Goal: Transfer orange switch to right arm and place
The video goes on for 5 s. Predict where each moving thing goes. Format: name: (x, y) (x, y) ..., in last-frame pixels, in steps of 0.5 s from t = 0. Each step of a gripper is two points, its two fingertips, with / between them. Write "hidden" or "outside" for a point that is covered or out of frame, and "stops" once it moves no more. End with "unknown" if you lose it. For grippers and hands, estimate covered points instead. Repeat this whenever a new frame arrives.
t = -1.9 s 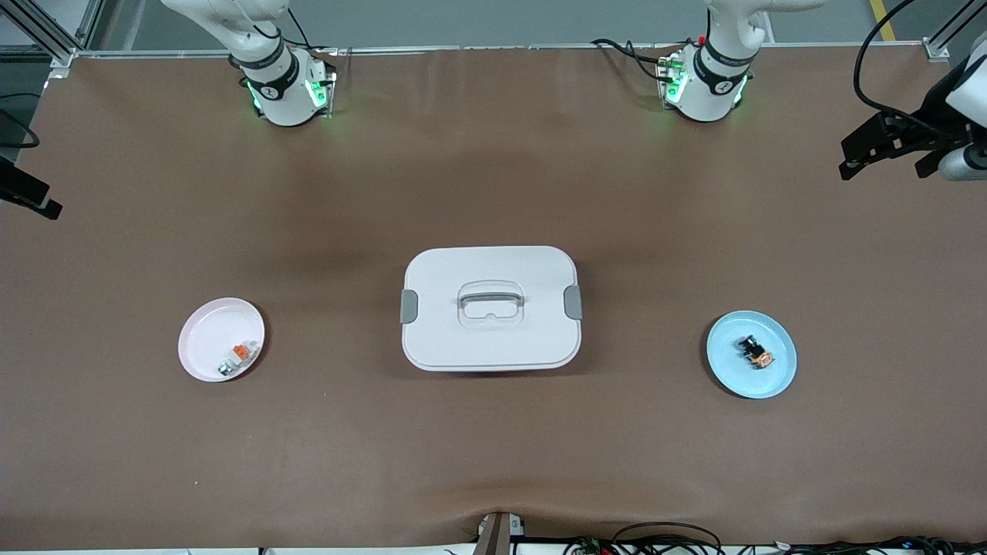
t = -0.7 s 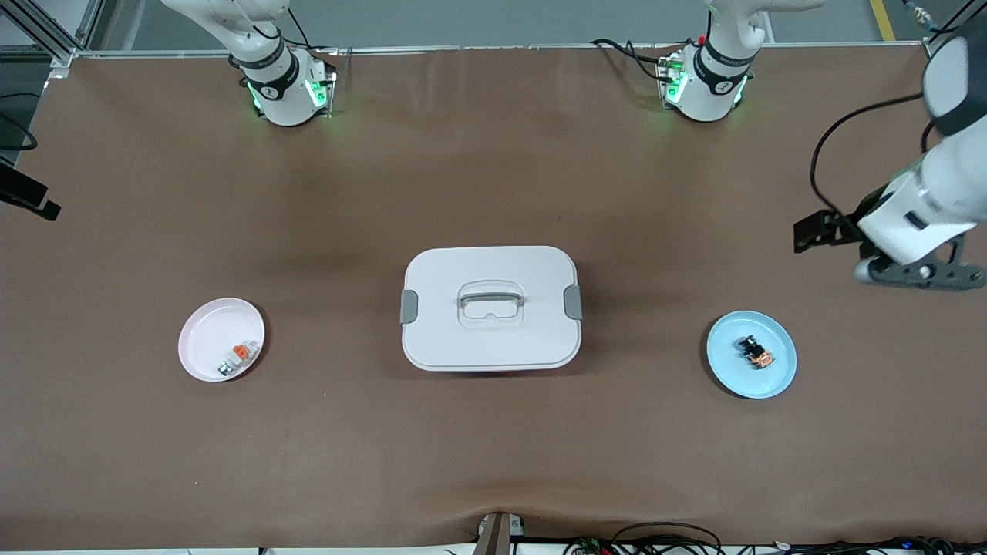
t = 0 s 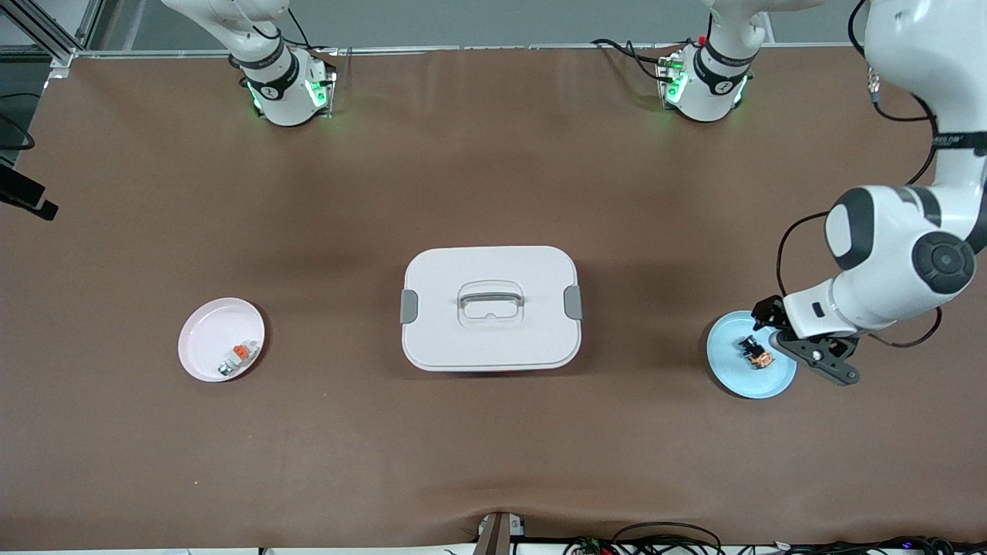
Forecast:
orange and black switch: (756, 351) (756, 351) (756, 351) hidden hidden hidden hidden (631, 299) (547, 271) (481, 258) (450, 259)
robot's left gripper: (759, 328)/(804, 354) (758, 341)/(792, 374) (746, 335)/(777, 367) (740, 340)/(771, 372) (737, 345)/(759, 370) (737, 345)/(760, 373) (710, 331)/(735, 363) (628, 312)/(664, 329) (549, 284)/(586, 280) (478, 274)/(508, 254) (445, 274)/(465, 246)
robot's right gripper: outside/(52, 214) outside/(51, 214) outside/(50, 213) outside/(63, 205) (1, 203)/(66, 205) outside/(64, 212) (15, 222)/(80, 219) (24, 212)/(88, 207) (30, 204)/(93, 198) (45, 204)/(100, 195) (108, 233)/(145, 225)

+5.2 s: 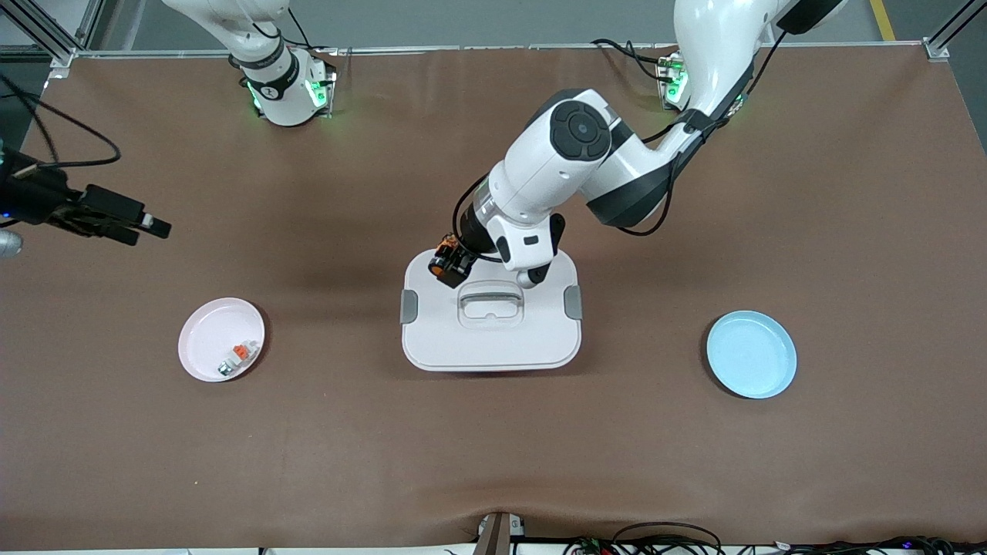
robot's right gripper: (141, 240)/(171, 232) (234, 227)/(260, 217) (331, 207)/(360, 199) (372, 228)/(398, 226) (385, 237)/(410, 238) (420, 232)/(445, 232) (426, 239)/(452, 237) (429, 254)/(457, 253) stops

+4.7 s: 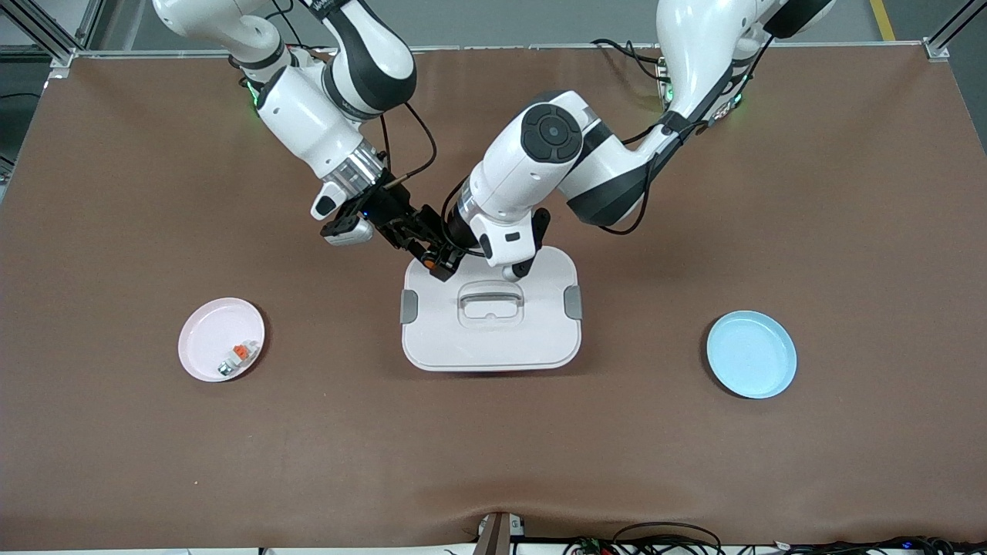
orange and black switch: (432, 254) (433, 251) (430, 247) (425, 243) (423, 242) (417, 238) (415, 237) (415, 238) (411, 240) (405, 244) (395, 252)
robot's left gripper: (435, 272)/(451, 241) (435, 268)/(451, 238) (435, 266)/(451, 236) (426, 260)/(442, 229) (424, 259)/(440, 229) (417, 253)/(432, 221) (417, 252)/(431, 220) (417, 252)/(431, 220) (412, 255)/(432, 213) (422, 253)/(442, 208) (530, 242)/(558, 197)
robot's right gripper: (429, 261)/(456, 259) (433, 254)/(460, 252) (432, 253)/(459, 251) (417, 251)/(445, 246) (416, 247)/(443, 242) (433, 242)/(444, 239) (433, 242)/(444, 239) (433, 242)/(444, 239) (430, 245)/(440, 243) (427, 248)/(437, 246) (413, 257)/(423, 254)

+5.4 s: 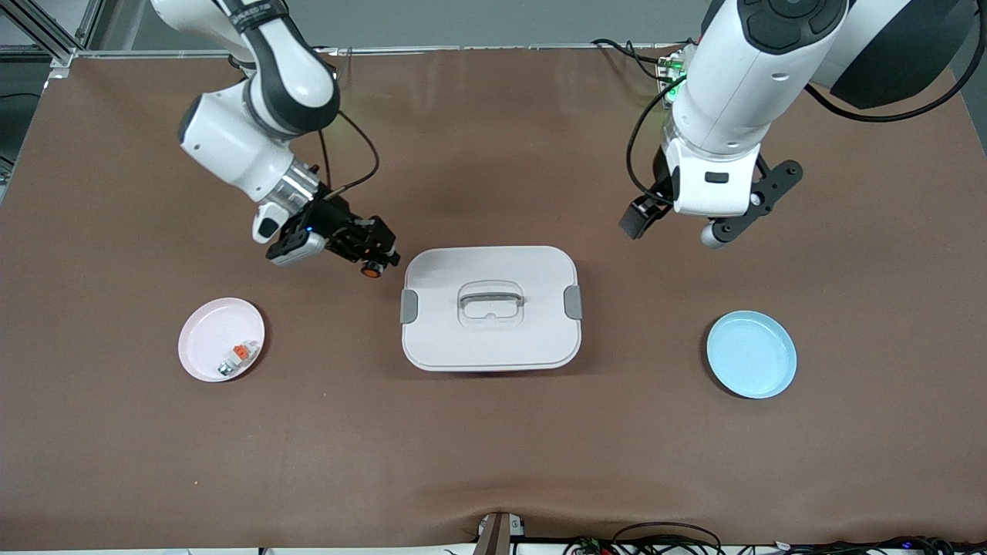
orange and black switch: (375, 262) (298, 277) (234, 292) (200, 311) (193, 322) (185, 333) (190, 337) (196, 335) (200, 331) stops
robot's left gripper: (637, 232)/(682, 194) (733, 253)/(788, 226) (802, 235)/(867, 218) (821, 208)/(884, 195) (822, 195)/(885, 186) (823, 193)/(886, 186) (828, 186)/(893, 179) (829, 186)/(894, 178) (833, 193)/(899, 186) (835, 197)/(900, 190) (841, 197)/(907, 189)
robot's right gripper: (387, 266)/(398, 263) (308, 278)/(320, 274) (231, 291)/(245, 287) (197, 320)/(211, 314) (186, 337)/(198, 326) (182, 344)/(190, 330) (191, 348)/(197, 334) (195, 343)/(201, 329) (200, 340)/(205, 327) (208, 338)/(212, 325) (210, 336)/(213, 328)

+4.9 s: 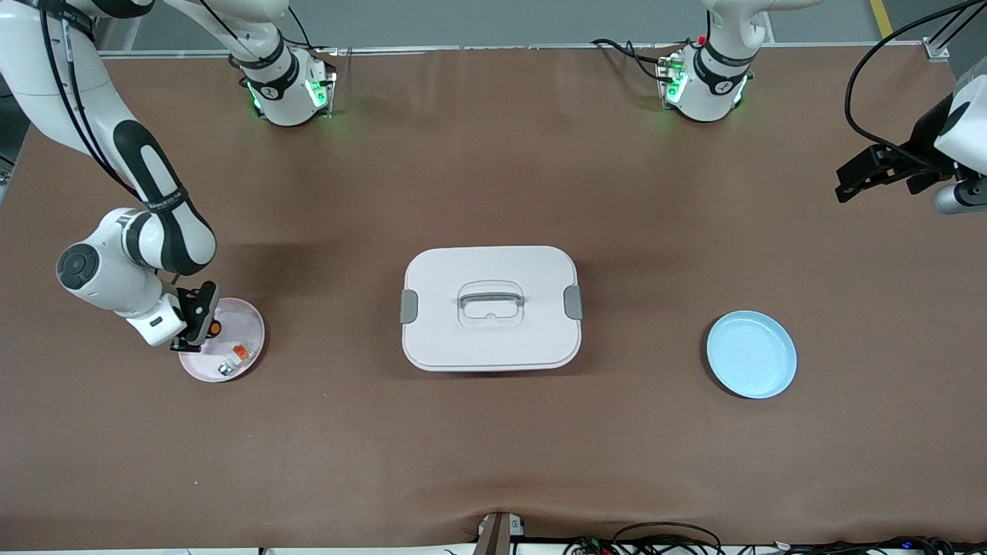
robot's left gripper: (841, 197)/(906, 189) (842, 197)/(907, 189) (842, 197)/(908, 189) (844, 197)/(909, 188) (844, 197)/(909, 188) (844, 196)/(910, 188) (844, 196)/(910, 188) (846, 196)/(912, 188) (856, 189)/(924, 182) (860, 182)/(928, 174) (860, 182)/(928, 174)
robot's right gripper: (209, 337)/(213, 327) (211, 336)/(213, 328) (201, 349)/(213, 313) (195, 351)/(209, 312) (179, 355)/(201, 316) (138, 338)/(180, 313) (108, 322)/(156, 314) (98, 318)/(146, 317) (84, 286)/(135, 284) (82, 265)/(137, 262) (49, 246)/(109, 243)

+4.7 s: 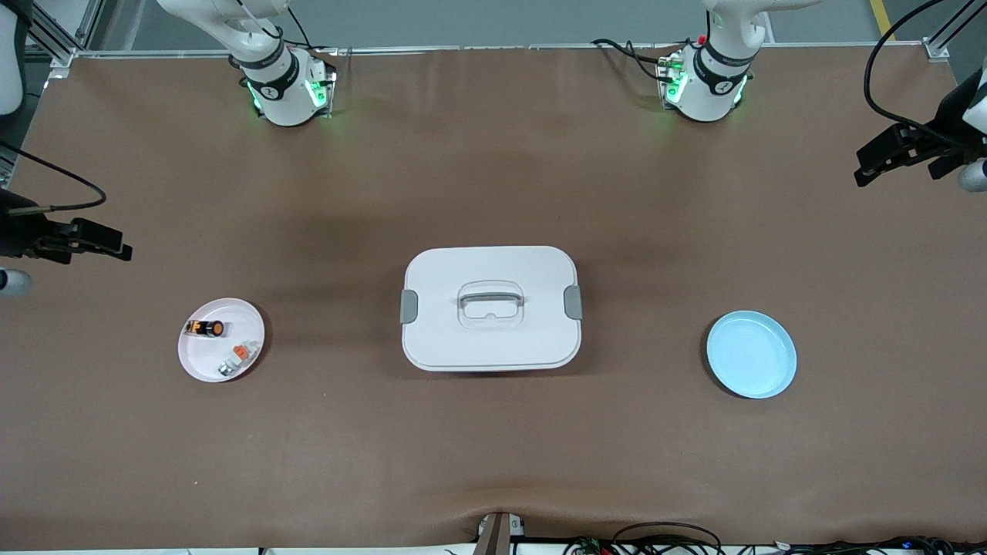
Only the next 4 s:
robot's left gripper: (860, 182)/(928, 174) (860, 182)/(928, 174) (860, 182)/(929, 174) (860, 181)/(928, 173) (859, 165)/(928, 160) (857, 148)/(928, 144) stops
robot's right gripper: (73, 258)/(128, 255) (37, 241)/(97, 239) (13, 222)/(75, 221) (21, 215)/(81, 215) (18, 207)/(79, 208) (22, 206)/(83, 206) stops

